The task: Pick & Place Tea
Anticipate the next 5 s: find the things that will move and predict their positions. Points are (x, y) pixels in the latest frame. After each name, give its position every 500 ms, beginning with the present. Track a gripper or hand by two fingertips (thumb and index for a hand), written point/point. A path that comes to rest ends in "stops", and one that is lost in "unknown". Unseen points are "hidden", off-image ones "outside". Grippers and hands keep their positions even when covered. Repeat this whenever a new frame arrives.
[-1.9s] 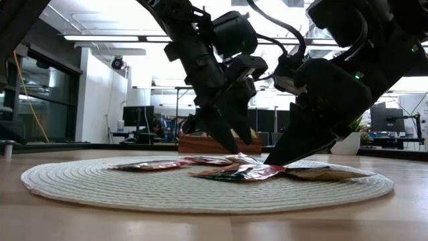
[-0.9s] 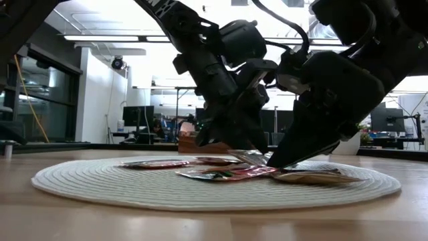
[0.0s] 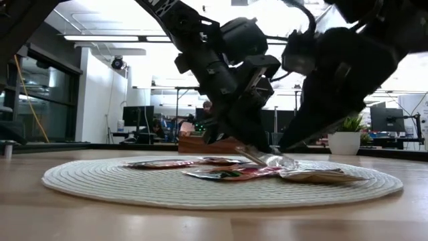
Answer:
pale pink tea packet: (266, 158) (248, 125) (222, 103) (223, 105) (222, 118) (220, 129) (220, 133) (231, 134) (227, 155) stops
robot's left gripper: (271, 133)/(271, 133) (253, 96)/(253, 96) (220, 77)/(220, 77) (223, 86)/(223, 86) (219, 100)/(219, 100) (218, 118)/(218, 118) (219, 117)/(219, 117) (223, 109)/(225, 105) (223, 112)/(226, 107) (226, 103)/(226, 102) (218, 115)/(218, 115)
robot's right gripper: (281, 148)/(281, 148) (295, 89)/(295, 89) (297, 77)/(297, 77) (285, 79)/(285, 79) (284, 80)/(284, 80) (283, 80)/(283, 80) (284, 80)/(284, 80) (284, 80)/(284, 80) (283, 81)/(283, 81) (255, 107)/(255, 107) (252, 111)/(252, 111)

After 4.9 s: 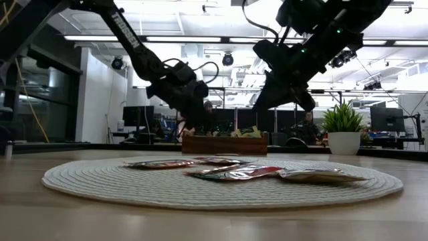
pale pink tea packet: (227, 155) (227, 155) (227, 155) (227, 155) (229, 155) (239, 155) (244, 155) stops
tan tea packet: (322, 175) (322, 175) (322, 175) (322, 175) (323, 176) (326, 180) (330, 185) (332, 186) (336, 187) stops
red and black tea packet: (234, 173) (234, 173) (234, 173) (234, 173) (234, 174) (230, 176) (224, 179) (223, 179) (219, 181) stops
orange-red tea packet: (161, 164) (161, 164) (161, 164) (161, 164) (160, 164) (156, 165) (148, 166) (146, 167) (142, 167) (139, 168) (137, 168)
round white woven placemat: (223, 181) (223, 181) (223, 181) (223, 181) (222, 182) (221, 187) (217, 194) (216, 197) (214, 200) (213, 202) (213, 204)
robot's left gripper: (219, 113)/(219, 113) (212, 127)/(212, 127) (187, 133)/(187, 133) (191, 132)/(191, 132) (202, 128)/(202, 128) (220, 126)/(220, 126) (226, 139)/(229, 134) (229, 145)/(234, 134) (231, 156)/(237, 145) (235, 152)/(237, 150) (235, 152)/(235, 152)
robot's right gripper: (253, 111)/(253, 111) (238, 132)/(238, 132) (229, 143)/(229, 143) (231, 150)/(231, 150) (245, 166)/(245, 166) (259, 170)/(259, 170) (262, 172)/(262, 172) (261, 172)/(261, 172) (259, 171)/(259, 171) (257, 171)/(257, 171) (262, 161)/(262, 161)

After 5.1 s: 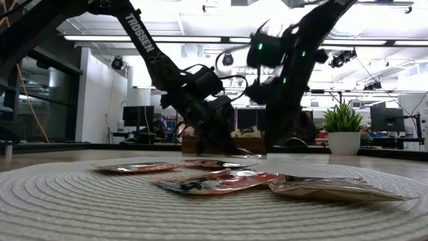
pale pink tea packet: (243, 156) (242, 155) (242, 147) (244, 132) (245, 117) (228, 100) (217, 106) (222, 113) (225, 119) stops
robot's left gripper: (235, 153)/(235, 153) (236, 146)/(236, 146) (238, 132)/(238, 132) (240, 112)/(240, 112) (241, 97)/(241, 97) (224, 83)/(224, 83) (215, 91)/(215, 91) (222, 100)/(222, 100) (223, 105)/(223, 105) (221, 104)/(221, 104) (220, 107)/(220, 107)
robot's right gripper: (267, 150)/(267, 150) (291, 99)/(291, 99) (301, 94)/(301, 94) (303, 95)/(303, 95) (307, 97)/(307, 97) (313, 99)/(313, 99) (301, 94)/(301, 94) stops

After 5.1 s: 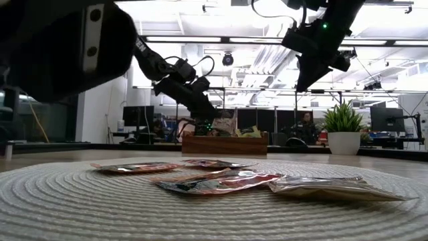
pale pink tea packet: (224, 122) (226, 127) (226, 127) (227, 129) stops
human hand on the left: outside (41, 50)/(13, 62) (60, 90)/(23, 94) (66, 115)/(28, 117) (83, 64)/(50, 70) outside outside outside outside outside outside
robot's left gripper: (221, 107)/(221, 107) (223, 109)/(223, 109) (223, 110)/(223, 110) (222, 111)/(223, 110) (220, 111)/(222, 110) (231, 85)/(232, 83) (229, 98)/(230, 98) (232, 99)/(232, 99) (228, 103)/(228, 103) (232, 107)/(232, 107) (227, 111)/(227, 111)
robot's right gripper: (299, 93)/(299, 93) (298, 92)/(298, 92) (298, 92)/(298, 92) (298, 92)/(298, 92) (298, 92)/(298, 92) (298, 93)/(298, 93) (293, 90)/(293, 90) (293, 90)/(293, 90) (291, 89)/(291, 89) stops

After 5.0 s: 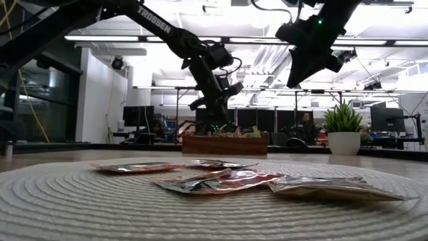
robot's left gripper: (227, 111)/(227, 111) (220, 119)/(220, 119) (218, 114)/(218, 114) (214, 78)/(214, 78) (222, 67)/(222, 67) (224, 37)/(224, 37) (221, 10)/(221, 10) (278, 8)/(278, 8) outside (353, 81)/(353, 81) (331, 111)/(331, 111)
robot's right gripper: (288, 88)/(288, 88) (288, 88)/(288, 88) (289, 88)/(289, 88) (302, 73)/(302, 73) (330, 56)/(330, 56) (329, 56)/(329, 56) (313, 74)/(313, 74) (327, 83)/(327, 83) (376, 107)/(376, 107) (384, 65)/(384, 65) (380, 58)/(380, 58)

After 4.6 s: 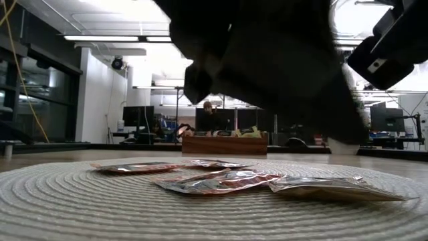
tan tea packet: (338, 189) (348, 191) (357, 193) (367, 195) (376, 195) (376, 195) (377, 195) (377, 195) (382, 194) (384, 188) (374, 182)
red and black tea packet: (218, 182) (221, 183) (224, 184) (228, 185) (235, 186) (235, 186) (235, 186) (236, 186) (237, 184) (231, 180) (233, 181)
orange-red tea packet: (137, 168) (139, 169) (141, 169) (143, 170) (144, 170) (144, 170) (144, 170) (145, 170) (150, 169) (157, 167) (156, 167)
dark red tea packet: (217, 164) (220, 164) (224, 164) (228, 165) (232, 165) stops
round white woven placemat: (213, 204) (215, 204) (217, 205) (221, 207) (225, 208) (225, 208) (225, 208) (225, 208) (229, 206) (234, 202) (233, 203)
robot's left gripper: (366, 83)/(366, 83) (334, 112)/(334, 112) (327, 129)/(327, 129) (335, 214)/(335, 214) (325, 223)/(325, 223) (324, 223)/(324, 223) (326, 221)/(326, 221) (326, 221)/(326, 221) (333, 201)/(333, 201) (286, 97)/(286, 97) (204, 48)/(204, 48)
robot's right gripper: (379, 55)/(379, 55) (381, 58)/(381, 58) (378, 76)/(378, 76) (385, 94)/(385, 94) (411, 99)/(404, 129) (390, 146)/(387, 182) (391, 165)/(389, 198) (396, 187)/(395, 194) (402, 194)/(402, 194) (399, 199)/(399, 199) (382, 150)/(382, 150)

